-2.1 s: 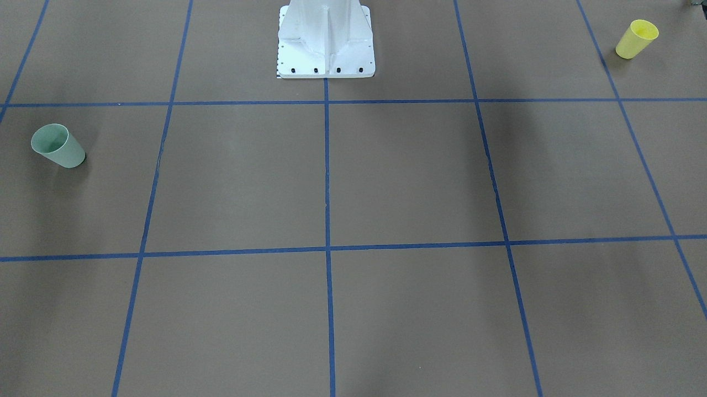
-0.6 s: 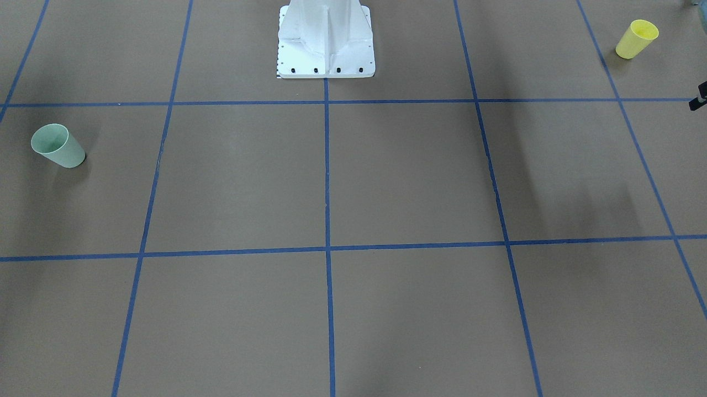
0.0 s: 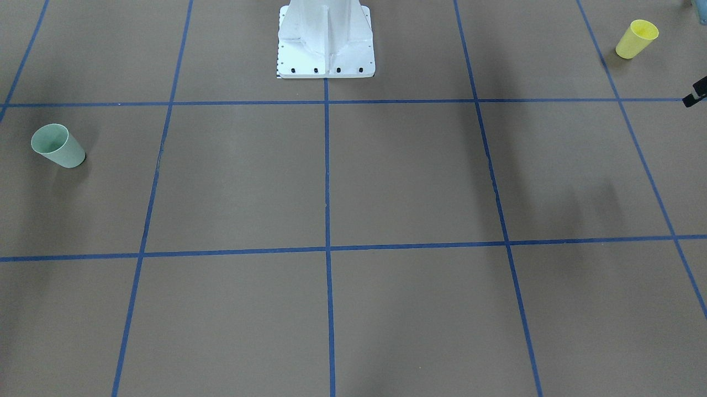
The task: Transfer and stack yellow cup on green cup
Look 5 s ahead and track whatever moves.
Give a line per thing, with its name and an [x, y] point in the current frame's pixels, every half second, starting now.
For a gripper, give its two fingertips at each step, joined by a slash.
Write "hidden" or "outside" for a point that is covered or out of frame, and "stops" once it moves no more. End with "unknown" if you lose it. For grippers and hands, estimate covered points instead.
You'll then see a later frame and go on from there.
robot's left gripper: outside/[685, 105] [676, 103]/[650, 114] [654, 98]/[631, 116] [646, 90]/[627, 115] [642, 72]/[632, 102] [631, 47]/[634, 78] [625, 35]/[636, 63] [619, 38]/[632, 63] [606, 31]/[620, 55] [616, 30]/[629, 54] [622, 33]/[635, 57]
robot's right gripper: outside outside outside outside outside outside outside [7, 153]/outside stops

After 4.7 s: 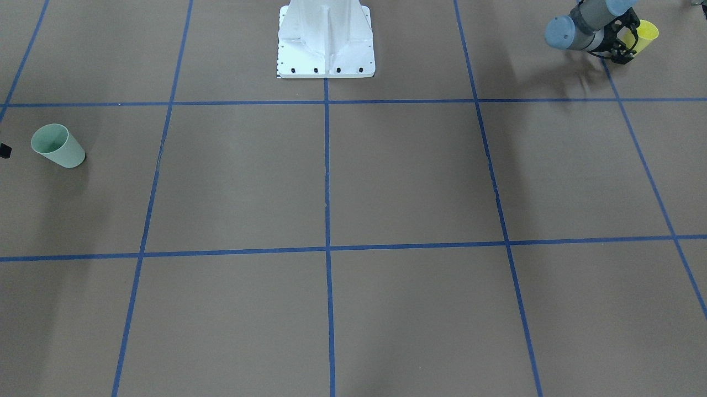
yellow cup: [636, 39] [647, 35] [658, 31] [666, 34] [673, 44] [679, 55] [680, 109] [629, 174] [522, 201] [404, 218] [344, 210]
robot's left gripper: [619, 31]/[633, 55] [623, 34]/[635, 57] [634, 35]/[643, 53] [661, 20]/[668, 41] [671, 26]/[674, 48] [664, 57]/[665, 80] [669, 105]/[665, 129] [632, 166]/[620, 189] [529, 239]/[505, 254] [410, 231]/[380, 230] [326, 214]/[298, 202]
robot's right gripper: [8, 154]/outside [8, 153]/outside [11, 152]/outside [16, 150]/outside [21, 152]/outside [23, 156]/outside [26, 159]/outside [26, 167]/outside [49, 179]/[1, 181] [131, 186]/[84, 186] [227, 189]/[183, 186]

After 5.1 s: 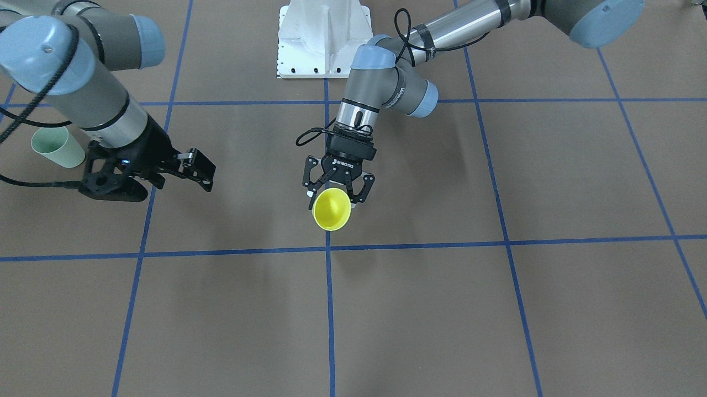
yellow cup: [331, 207] [302, 184] [290, 175] [290, 174] [291, 174] [292, 173] [292, 173] [290, 172] [274, 172] [216, 171] [157, 169]
robot's left gripper: [316, 208]/[289, 195] [300, 195]/[277, 176] [300, 193]/[279, 174] [299, 193]/[279, 174] [302, 193]/[281, 175] [304, 192]/[282, 174] [303, 191]/[282, 173] [302, 190]/[281, 172] [302, 190]/[280, 171] [306, 187]/[276, 161] [304, 185]/[275, 159]
robot's right gripper: [240, 189]/[196, 187] [267, 184]/[223, 186] [279, 175]/[237, 179] [285, 168]/[244, 173] [286, 167]/[245, 172] [284, 169]/[251, 173] [284, 169]/[253, 172] [279, 169]/[265, 171] [276, 168]/[272, 169] [253, 183]/[251, 183] [163, 179]/[162, 179]

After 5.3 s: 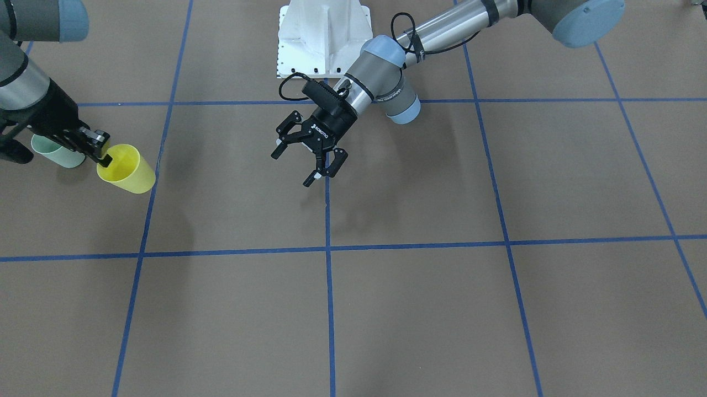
yellow cup: [127, 169] [73, 142] [47, 129] [40, 127] [45, 133] [51, 139] stops
robot's left gripper: [303, 185]/[274, 159] [304, 185]/[274, 159] [307, 187]/[276, 161] [307, 187]/[277, 162] [307, 187]/[276, 162] [306, 186]/[275, 161] [320, 196]/[286, 173] [374, 252]/[334, 234] [473, 304]/[430, 291] [614, 293]/[572, 283] outside/[674, 240]
robot's right gripper: [111, 164]/[109, 164] [42, 128]/[41, 128] [23, 115]/[22, 114] [19, 114]/[18, 114] [15, 114]/[14, 113] [17, 119]/[14, 117] [34, 125]/[10, 112] [45, 139]/[11, 121] [44, 169]/[10, 151] outside outside

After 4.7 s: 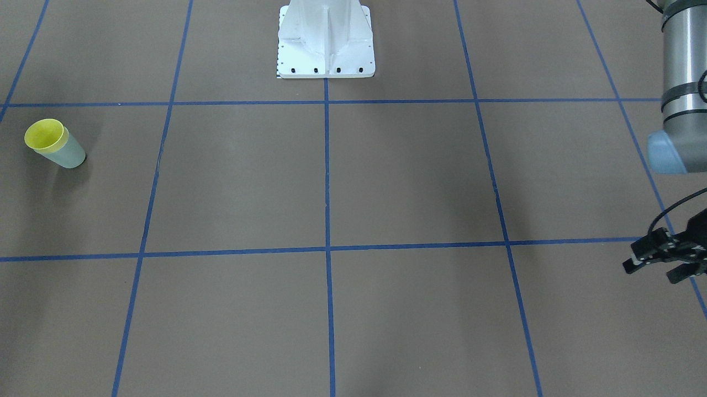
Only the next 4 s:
robot's left gripper: [665, 280]/[624, 270] outside/[694, 225] outside outside outside stops

